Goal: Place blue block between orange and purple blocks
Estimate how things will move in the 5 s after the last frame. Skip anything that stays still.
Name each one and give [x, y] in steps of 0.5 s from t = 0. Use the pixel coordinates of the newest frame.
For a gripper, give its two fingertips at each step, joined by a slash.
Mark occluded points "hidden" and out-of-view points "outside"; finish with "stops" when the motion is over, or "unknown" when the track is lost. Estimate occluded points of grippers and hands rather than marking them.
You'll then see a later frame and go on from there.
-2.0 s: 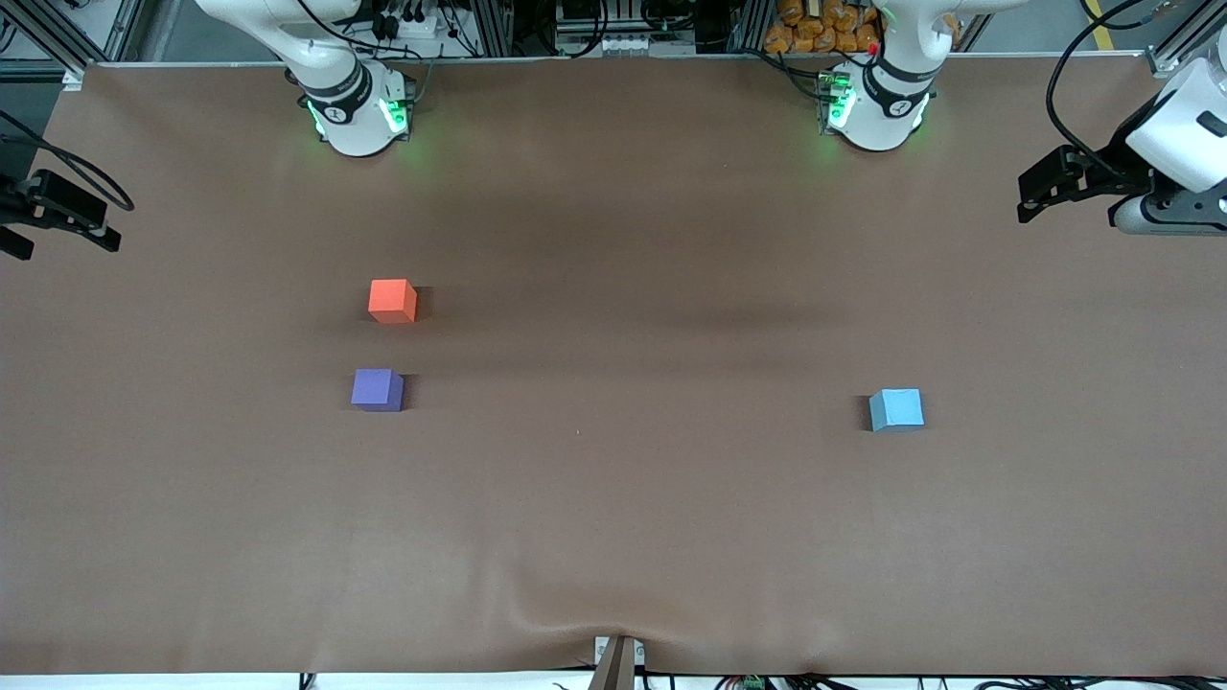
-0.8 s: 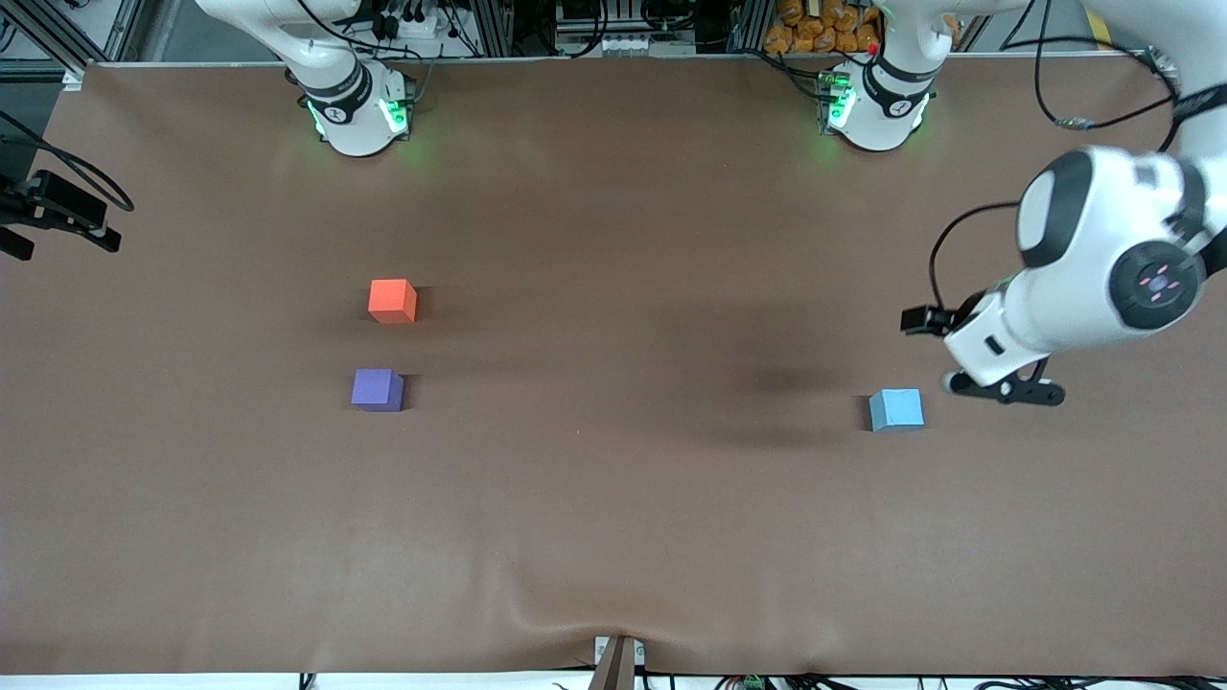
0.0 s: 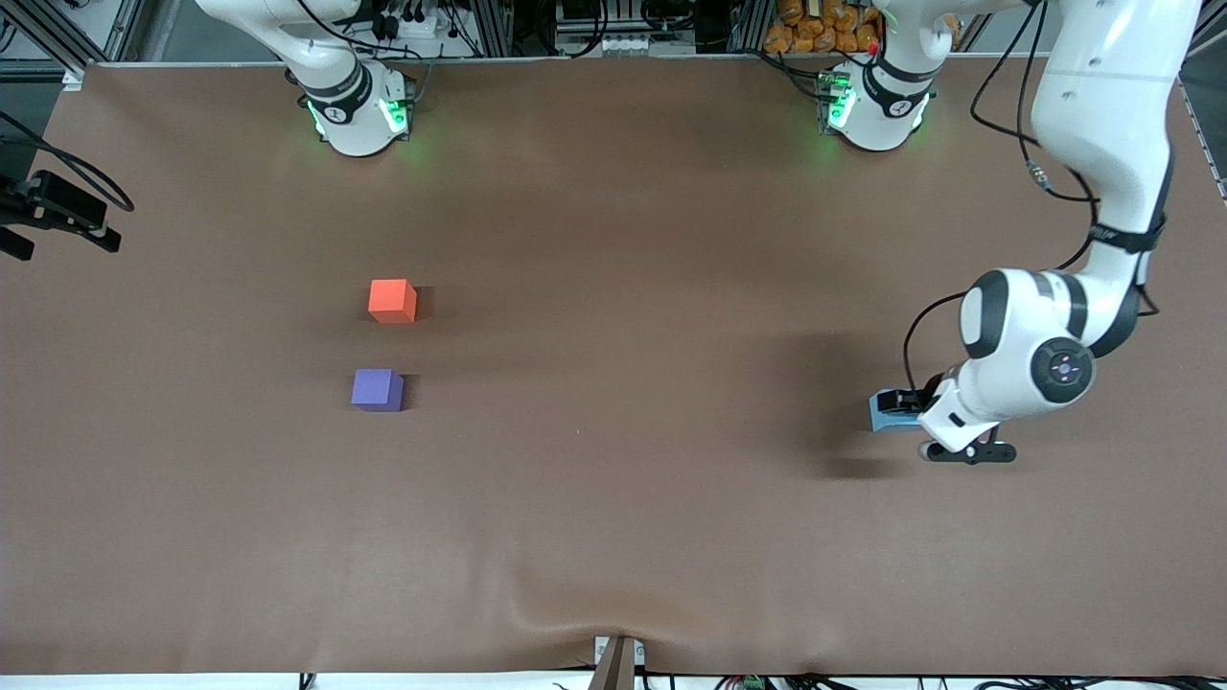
light blue block: [895, 410] [895, 410] [890, 418] hidden [592, 303] [579, 303] [579, 303] [579, 303] [579, 303] [579, 303] hidden
robot's left gripper: [885, 408]/[936, 408] [863, 409]/[911, 407] [871, 416]/[906, 419] [697, 363]/[731, 367] [570, 293]/[601, 294] [545, 306]/[597, 304] [631, 361]/[695, 355] [809, 402]/[877, 398] [894, 325]/[966, 328] [950, 263]/[1029, 263] [1008, 249]/[1088, 243]
robot's right gripper: [35, 253]/[116, 245] [35, 252]/[116, 245] [33, 252]/[114, 245] [32, 252]/[113, 245] [33, 253]/[113, 246] [56, 268]/[133, 260] [188, 289]/[256, 273] [391, 307]/[451, 285] [505, 326]/[558, 310] [542, 323]/[591, 312] [547, 316]/[596, 306]

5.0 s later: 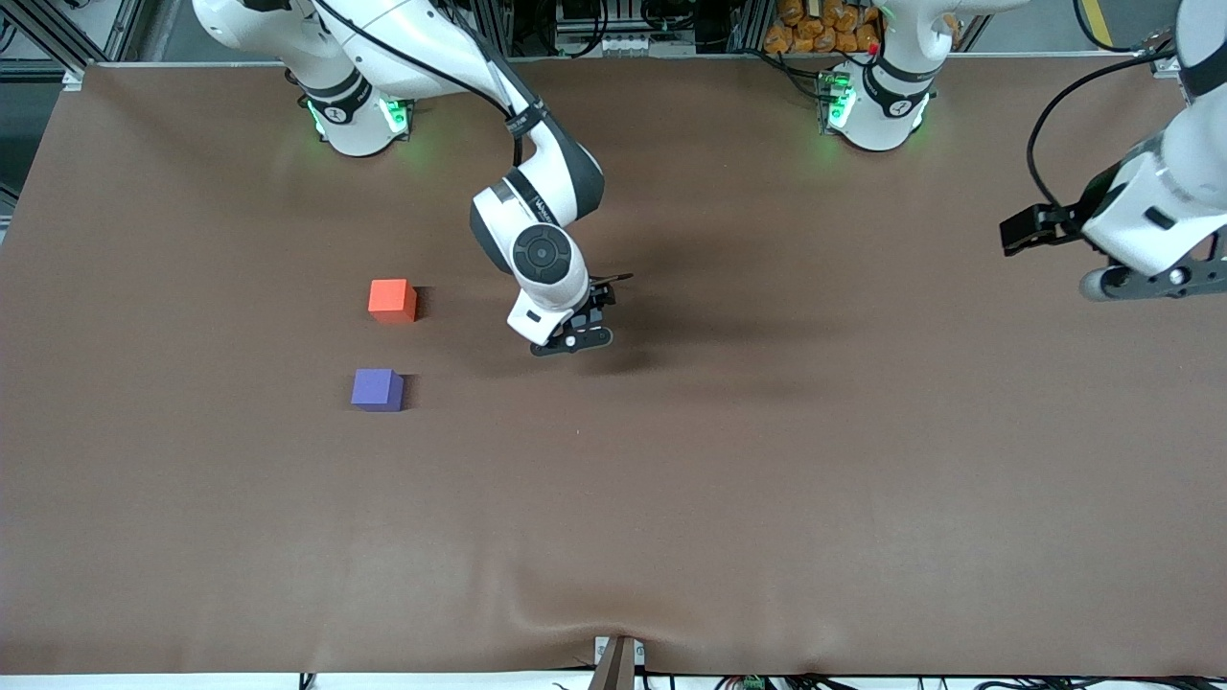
robot's left gripper: [1009, 248]/[1089, 242] [1027, 228]/[1109, 228] [1047, 207]/[1131, 207] [1058, 211]/[1141, 210] [1050, 225]/[1133, 225] [1025, 240]/[1108, 244] [1036, 241]/[1122, 244] [1042, 242]/[1128, 243] stops
robot's right gripper: [548, 315]/[596, 306] [565, 312]/[613, 299] [559, 316]/[605, 302] [563, 316]/[592, 307] [471, 364]/[504, 359] [348, 362]/[381, 359] [327, 356]/[358, 356] [339, 351]/[369, 351] [357, 352]/[387, 350] stops

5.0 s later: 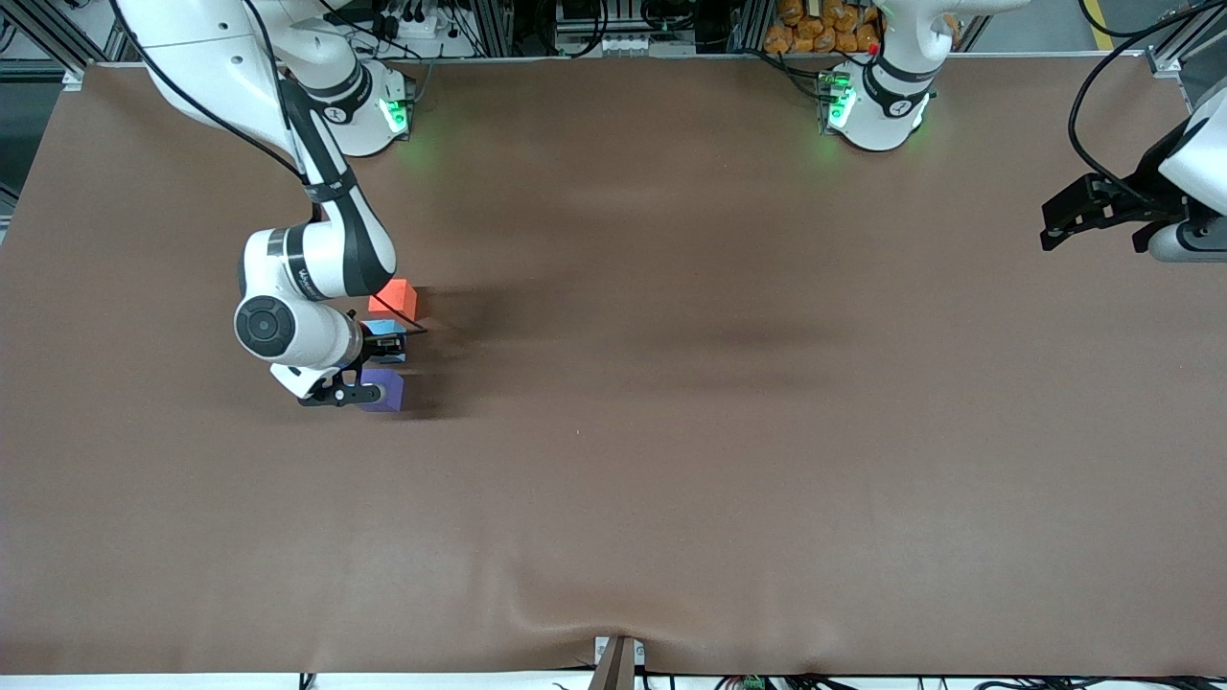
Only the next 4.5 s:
robot's right gripper: [364, 351]/[393, 349] [365, 351]/[394, 349] [366, 352]/[395, 350] [355, 352]/[404, 349] [314, 353]/[370, 350] [189, 361]/[258, 361] [74, 334]/[153, 337] outside/[87, 270] [4, 251]/[89, 258] [20, 237]/[105, 240]

